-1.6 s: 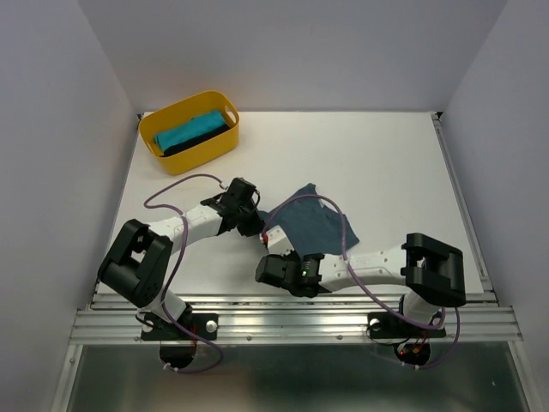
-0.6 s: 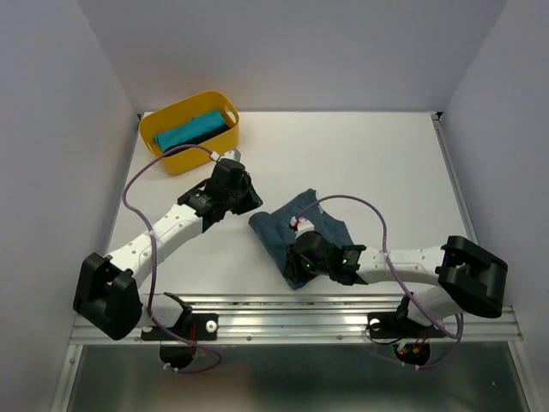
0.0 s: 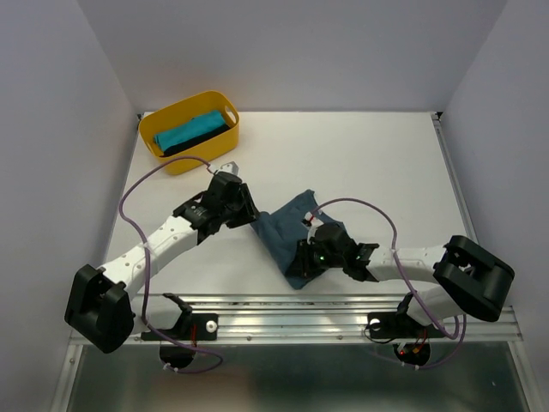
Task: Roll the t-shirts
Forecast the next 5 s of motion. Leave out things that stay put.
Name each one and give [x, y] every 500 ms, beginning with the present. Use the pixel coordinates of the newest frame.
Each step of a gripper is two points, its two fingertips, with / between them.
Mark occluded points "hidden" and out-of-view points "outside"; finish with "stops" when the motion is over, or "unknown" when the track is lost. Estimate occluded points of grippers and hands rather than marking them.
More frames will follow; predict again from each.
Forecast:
robot's left gripper: [249, 218]/[259, 214] [263, 220]/[265, 219] [268, 226]/[268, 226] [271, 232]/[271, 232] [279, 232]/[279, 232] [281, 231]/[281, 231] [284, 232]/[284, 232] [287, 231]/[287, 231] [291, 228]/[291, 228] [287, 226]/[287, 226] [278, 214]/[278, 214]
robot's right gripper: [285, 276]/[288, 275] [290, 273]/[292, 273] [292, 274]/[294, 274] [293, 272]/[295, 273] [296, 272]/[298, 273] [297, 271]/[305, 274] [306, 261]/[325, 263] [315, 248]/[316, 248] [308, 267]/[308, 267] [311, 268]/[311, 268] [313, 267]/[313, 267]

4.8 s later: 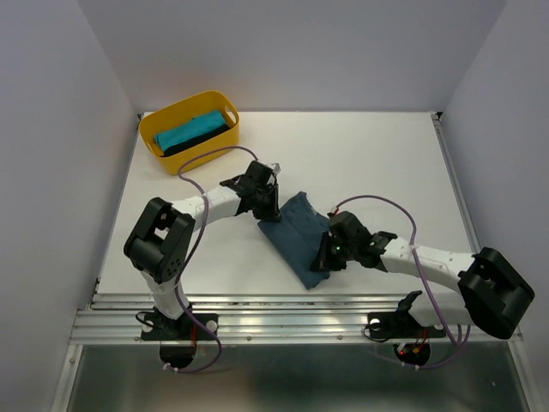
dark blue t-shirt: [304, 237] [303, 237] [303, 237] [303, 237] [304, 236] [304, 236] [299, 235] [292, 237] [284, 240] [280, 241] [280, 241]
robot's left gripper: [280, 218]/[280, 218] [275, 217]/[275, 217] [270, 220]/[270, 220] [253, 188]/[253, 188] [240, 196]/[240, 196] [243, 202]/[243, 202] [246, 205]/[246, 205] [241, 212]/[251, 210] [238, 228]/[261, 219] [248, 230]/[262, 222] [253, 229]/[255, 227]
robot's right gripper: [313, 267]/[313, 267] [313, 267]/[313, 267] [321, 262]/[321, 262] [295, 269]/[313, 260] [298, 282]/[315, 268] [309, 274]/[313, 270] [299, 270]/[300, 269] [283, 274]/[285, 273] [276, 274]/[278, 274] [277, 275]/[278, 275] [266, 269]/[288, 260]

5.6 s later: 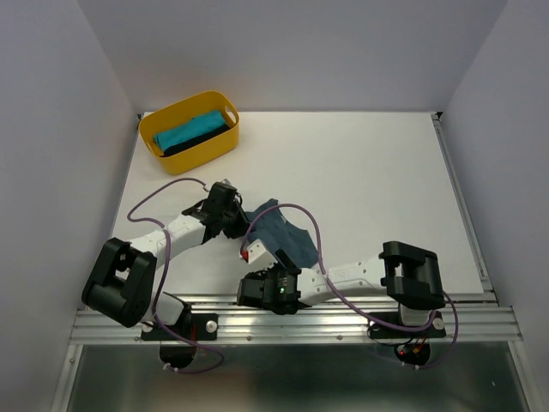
robot's left gripper: [251, 230]/[253, 228] [250, 230]/[253, 228] [239, 222]/[257, 213] [242, 222]/[257, 216] [259, 226]/[259, 226] [265, 225]/[265, 225] [268, 222]/[268, 222] [274, 219]/[274, 219] [275, 219]/[275, 219] [276, 219]/[276, 219] [276, 204]/[276, 204]
robot's right gripper: [271, 280]/[289, 266] [279, 274]/[285, 270] [282, 273]/[287, 270] [280, 272]/[284, 271] [285, 273]/[289, 273] [290, 270]/[292, 271] [296, 265]/[298, 267] [298, 256]/[308, 265] [314, 237]/[319, 238] [302, 265]/[302, 265] [300, 246]/[300, 246]

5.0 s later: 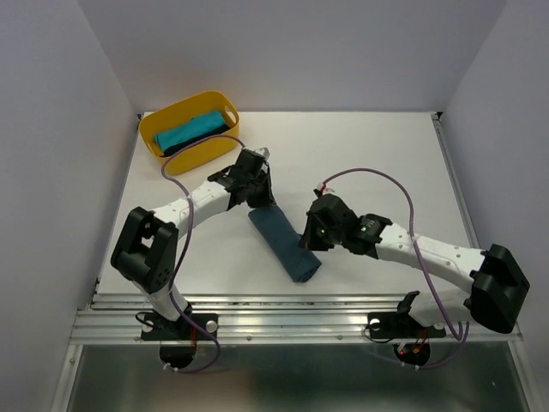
yellow plastic basket: [190, 132] [190, 132] [190, 132] [190, 132] [190, 132] [190, 132] [190, 132] [190, 132] [190, 132] [195, 136] [208, 145]
teal rolled t-shirt: [190, 130] [190, 130] [190, 130] [190, 130] [190, 130] [190, 130] [190, 130] [190, 130] [190, 130] [193, 134] [202, 144]
black rolled t-shirt: [196, 141] [196, 141] [196, 141] [196, 141] hidden hidden hidden hidden hidden hidden [220, 160]
robot's left gripper: [274, 203]/[274, 203] [265, 212]/[265, 212] [259, 207]/[259, 207] [242, 153]/[248, 153] [213, 134]/[238, 133] [190, 138]/[215, 138] [192, 141]/[217, 140] [194, 141]/[219, 143] [202, 144]/[224, 147] [219, 142]/[240, 146] [245, 146]/[264, 153]
robot's right gripper: [299, 244]/[299, 244] [306, 265]/[306, 265] [305, 264]/[305, 264] [307, 258]/[317, 258] [305, 250]/[329, 254] [309, 268]/[329, 279] [303, 266]/[315, 273] [312, 263]/[320, 269] [313, 266]/[323, 272] stops

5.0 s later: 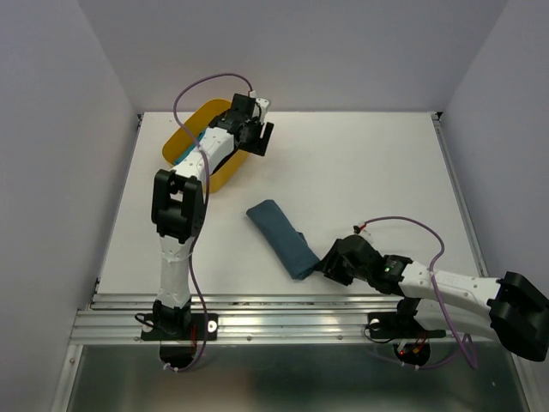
dark blue t-shirt: [282, 239] [282, 239] [282, 239] [284, 238] [286, 236] [287, 234] [289, 232] [290, 231] [292, 229] [294, 227] [297, 226]
yellow plastic basket: [208, 145] [220, 150] [222, 150] [226, 151] [230, 151] [234, 152] [238, 152] [242, 153] [246, 154] [250, 154] [253, 154]
teal rolled t-shirt: [202, 144] [217, 148] [217, 147] [221, 147] [225, 148] [230, 149] [234, 149] [238, 150] [242, 151] [246, 151] [250, 152]
black rolled t-shirt: [220, 160] [233, 163] [235, 161] [238, 162] [241, 162] [243, 163] [246, 164] [249, 164] [252, 165] [254, 165] [256, 166]
robot's left gripper: [245, 146]/[264, 153] [258, 151]/[277, 159] [265, 141]/[285, 147] [277, 151]/[295, 158] [284, 156]/[302, 165] [268, 127]/[292, 133] [240, 167]/[265, 168] [236, 207]/[260, 203] [226, 217]/[247, 207] [242, 221]/[260, 213] [258, 227]/[275, 223]
robot's right gripper: [314, 267]/[324, 273] [315, 268]/[325, 273] [316, 269]/[326, 275] [316, 268]/[327, 274] [314, 264]/[325, 270] [301, 264]/[317, 275] [307, 254]/[311, 256] [322, 232]/[344, 238] [329, 223]/[352, 231] [332, 229]/[355, 238] [332, 229]/[355, 239]

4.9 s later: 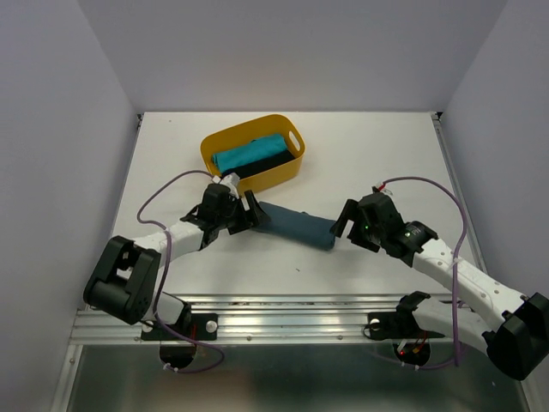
dark blue t-shirt: [295, 226] [306, 227] [306, 227] [306, 228] [307, 228] [307, 224] [306, 222] [305, 222] [304, 221] [305, 219] [306, 215]
robot's left gripper: [252, 224]/[269, 218] [258, 232]/[277, 228] [256, 234]/[273, 225] [269, 230]/[276, 226] [274, 228]/[274, 228] [273, 226]/[273, 226] [273, 224]/[273, 224] [270, 221]/[270, 221] [270, 220]/[270, 220] [270, 218]/[270, 218] [270, 213]/[270, 213]
robot's right gripper: [332, 229]/[355, 239] [334, 232]/[358, 242] [333, 232]/[358, 242] [335, 230]/[360, 241] [343, 229]/[364, 241] [334, 224]/[346, 233] [331, 221]/[347, 234] [328, 221]/[344, 231] [334, 224]/[337, 227] [335, 217]/[339, 220] [338, 212]/[342, 214]

